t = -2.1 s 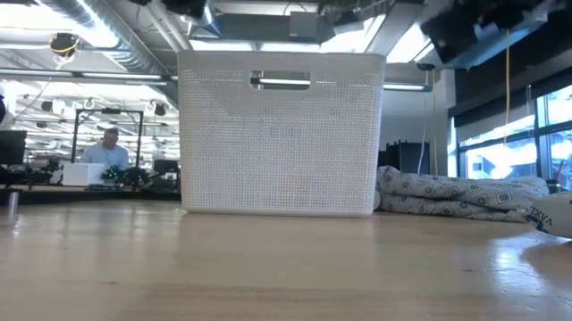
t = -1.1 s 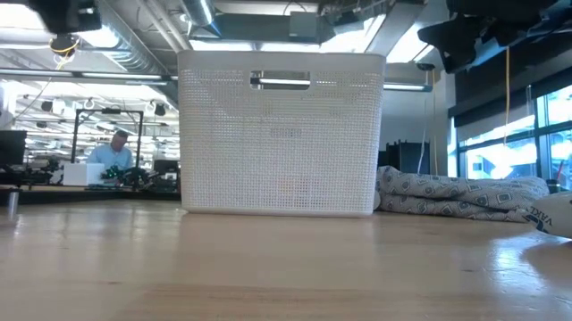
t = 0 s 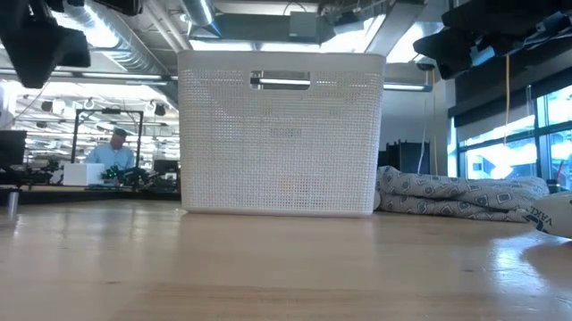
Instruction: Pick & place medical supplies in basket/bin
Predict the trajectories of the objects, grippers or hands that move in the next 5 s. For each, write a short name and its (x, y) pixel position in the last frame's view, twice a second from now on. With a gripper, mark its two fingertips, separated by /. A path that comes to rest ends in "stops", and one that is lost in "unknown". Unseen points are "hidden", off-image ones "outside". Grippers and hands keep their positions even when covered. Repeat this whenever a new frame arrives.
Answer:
robot's left gripper: (30, 86)/outside (67, 92)/(38, 37) (83, 97)/(40, 44) outside outside outside outside outside outside outside outside
robot's right gripper: (442, 14)/(414, 42) (442, 14)/(414, 42) (442, 14)/(414, 42) (442, 13)/(415, 43) (432, 47)/(408, 71) (423, 53)/(403, 76) (420, 44)/(400, 69) stops

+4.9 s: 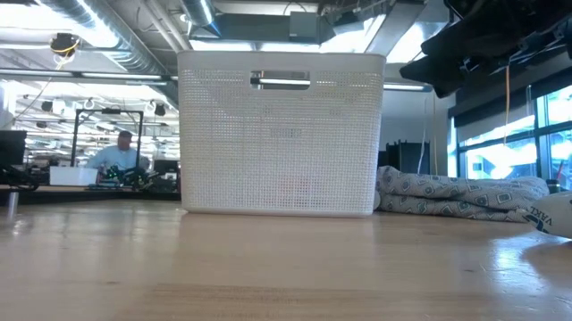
robot's left gripper: outside outside outside outside outside (269, 22)/(272, 8) (265, 111)/(267, 108) (263, 156)/(263, 155) (261, 163)/(261, 162) (260, 163)/(261, 162) (269, 118)/(271, 115)
robot's right gripper: (420, 44)/(400, 69) (420, 44)/(400, 69) (420, 44)/(400, 69) (420, 45)/(400, 68) (422, 51)/(400, 69) (424, 56)/(403, 76) (433, 80)/(411, 97) (432, 73)/(408, 87) (433, 75)/(410, 92) (433, 76)/(411, 92) (435, 80)/(412, 96)

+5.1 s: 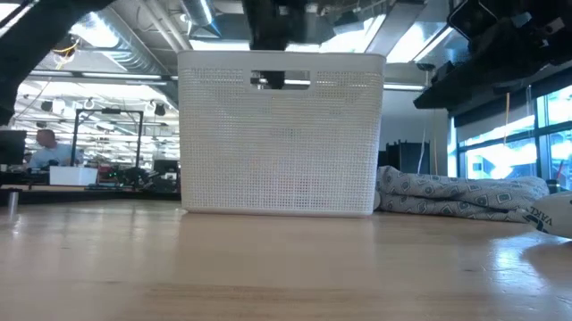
white perforated plastic basket: (281, 133) (281, 133) (281, 133) (281, 133) (281, 133) (280, 133) (273, 132) (243, 129) (226, 126) (219, 125) (219, 125)
white medicine bottle: (359, 195) (359, 195) (359, 195) (359, 195) (359, 195) (359, 195) (363, 196) (377, 197) (381, 199) stops
robot's left gripper: (276, 95)/(279, 91) (269, 20)/(273, 10) (231, 40)/(234, 30) (210, 69)/(213, 58) (209, 72)/(213, 61) (207, 77)/(210, 66) stops
robot's right gripper: (436, 84)/(414, 101) (432, 92)/(421, 106) (406, 90)/(410, 94) (398, 97)/(407, 97) (373, 152)/(382, 151) (367, 185)/(372, 182) (369, 192)/(373, 193) (364, 193)/(364, 196) (372, 197)/(370, 201) (359, 137)/(360, 145) (365, 94)/(379, 99)

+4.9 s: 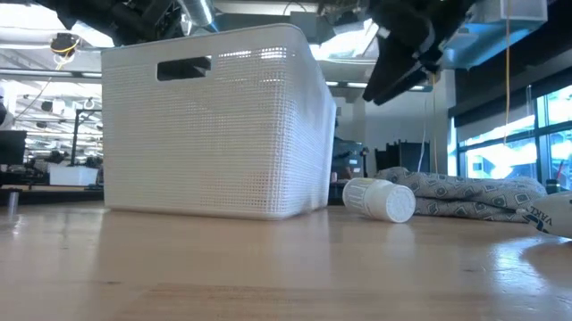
white medicine bottle: (379, 200) (389, 200) (399, 200) (398, 200) (396, 200) (394, 200) (395, 200) (396, 200) (397, 200) (390, 176) (388, 104)
robot's left gripper: (206, 78)/(209, 68) (206, 78)/(209, 68) (206, 78)/(209, 68) (206, 78)/(209, 68) (206, 78)/(209, 68) (206, 78)/(209, 68) (206, 78)/(209, 68) (206, 78)/(209, 68) (206, 78)/(209, 68) (205, 34)/(206, 20) (134, 66)/(146, 64)
robot's right gripper: (363, 100)/(374, 104) (383, 120)/(398, 127) (402, 156)/(420, 156) (411, 193)/(432, 192) (410, 197)/(431, 196) (409, 204)/(434, 194) (405, 219)/(433, 209) (407, 210)/(428, 203) (409, 208)/(425, 202) (401, 190)/(416, 184) (411, 102)/(417, 110)

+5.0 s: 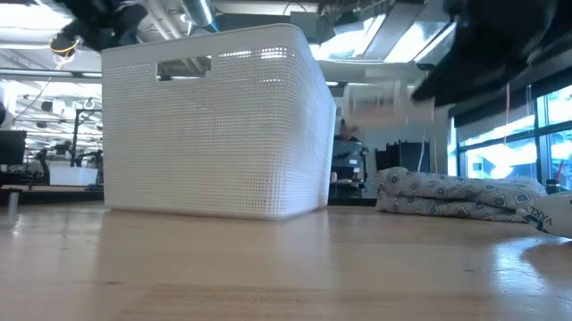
white perforated plastic basket: (219, 125) (235, 128) (268, 130) (281, 131) (282, 131) (282, 131) (285, 131) (288, 131) stops
white medicine bottle: (388, 104) hidden hidden (329, 13) (317, 57) hidden hidden hidden hidden hidden hidden
robot's left gripper: (134, 66)/(146, 64) (113, 115)/(124, 112) (161, 120)/(169, 112) (174, 114)/(180, 105) (175, 67)/(179, 54) (175, 68)/(178, 55) stops
robot's right gripper: (411, 102)/(417, 110) outside/(414, 3) outside outside (336, 55)/(344, 69) (305, 99)/(320, 113) (301, 128)/(321, 137) (299, 144)/(321, 151) (304, 151)/(325, 157) (299, 149)/(329, 158) (294, 141)/(323, 153)

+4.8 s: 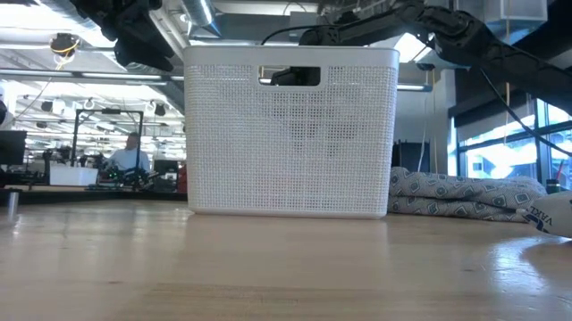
robot's left gripper: (172, 69)/(173, 58) (182, 42)/(181, 30) (182, 39)/(183, 25) (183, 44)/(185, 31) (186, 46)/(187, 33) (124, 88)/(132, 84) (19, 121)/(35, 128) outside outside outside outside
robot's right gripper: (298, 149)/(329, 159) (290, 92)/(312, 108) outside outside outside outside/(462, 6) outside/(462, 10) outside/(462, 10) outside/(462, 10) outside/(461, 13) outside/(461, 16)

